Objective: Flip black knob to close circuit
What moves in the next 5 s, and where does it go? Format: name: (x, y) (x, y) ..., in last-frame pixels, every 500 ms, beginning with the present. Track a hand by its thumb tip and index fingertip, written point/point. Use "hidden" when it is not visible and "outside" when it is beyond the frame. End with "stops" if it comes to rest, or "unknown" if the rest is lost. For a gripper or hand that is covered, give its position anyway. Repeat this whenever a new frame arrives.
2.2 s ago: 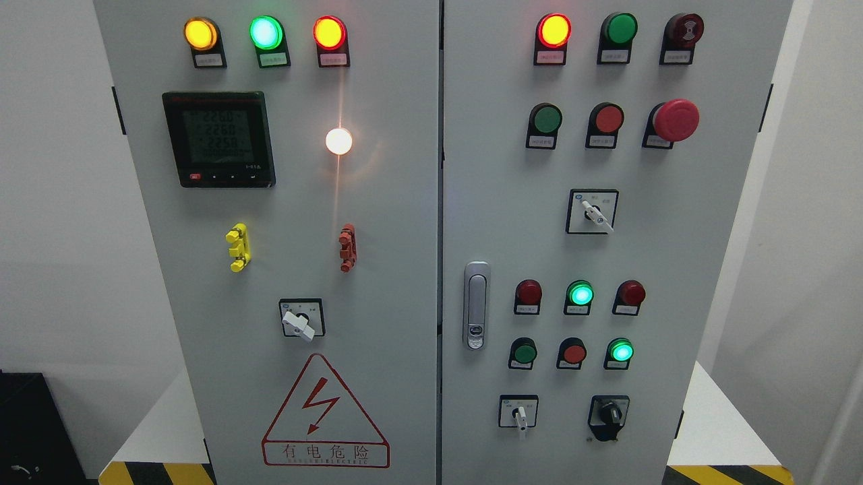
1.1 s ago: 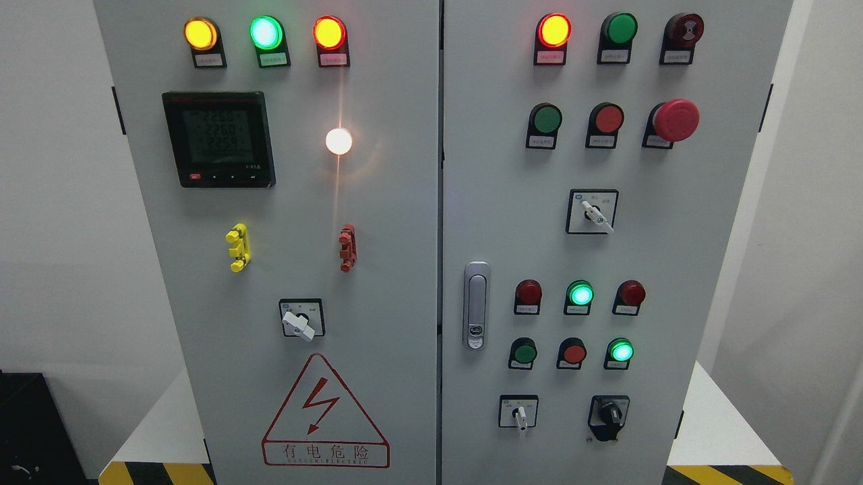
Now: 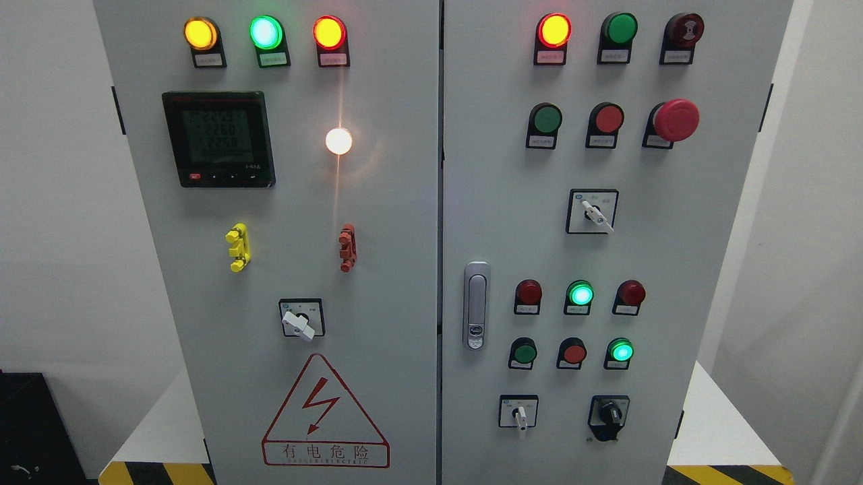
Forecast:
robot hand: outside outside outside outside outside outside (583, 450)/(635, 447) (585, 440)/(638, 443) (587, 432)/(641, 438) stops

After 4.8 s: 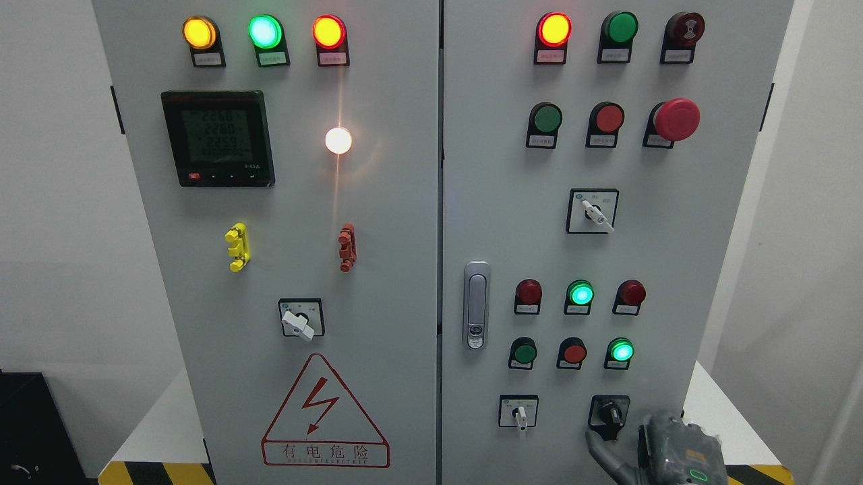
robot hand: (589, 431)/(643, 437) (596, 431)/(649, 438) (597, 432)/(653, 439) (605, 434)/(660, 439) (611, 434)/(666, 438) (614, 434)/(669, 438) (614, 432)/(669, 436) (602, 431)/(657, 435) (583, 444)/(637, 445) (571, 461)/(625, 459) (571, 469)/(615, 467)

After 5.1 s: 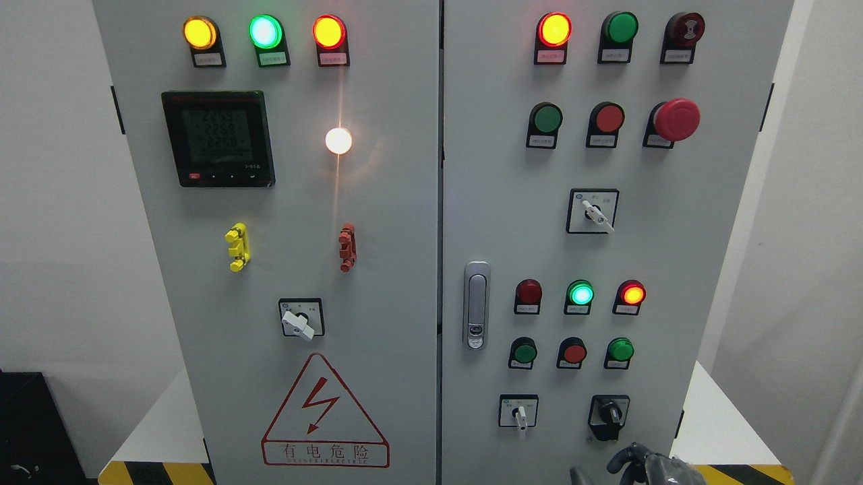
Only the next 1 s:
robot hand: (573, 469)/(611, 467) (582, 484)/(593, 461) (601, 484)/(628, 465)

